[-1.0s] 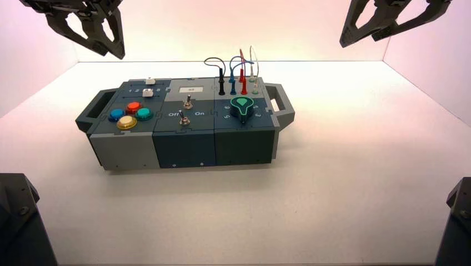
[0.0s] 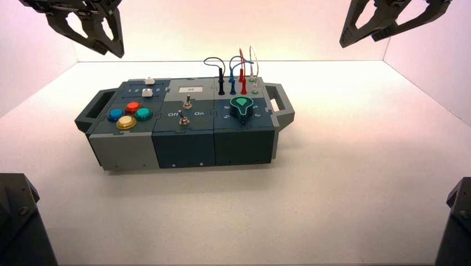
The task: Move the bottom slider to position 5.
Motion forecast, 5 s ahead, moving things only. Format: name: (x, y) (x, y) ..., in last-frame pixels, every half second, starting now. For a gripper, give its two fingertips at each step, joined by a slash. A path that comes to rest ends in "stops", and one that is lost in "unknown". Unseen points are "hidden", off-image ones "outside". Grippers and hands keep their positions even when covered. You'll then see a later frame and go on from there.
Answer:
left gripper: (104, 55)/(121, 58) (102, 54)/(108, 54) (113, 75)/(117, 75) (127, 87)/(130, 87) (135, 96)/(138, 96) (141, 96)/(144, 96) (146, 96)/(149, 96) (146, 96)/(149, 96) (133, 65)/(136, 65) (113, 28)/(125, 28) (88, 21)/(110, 19)

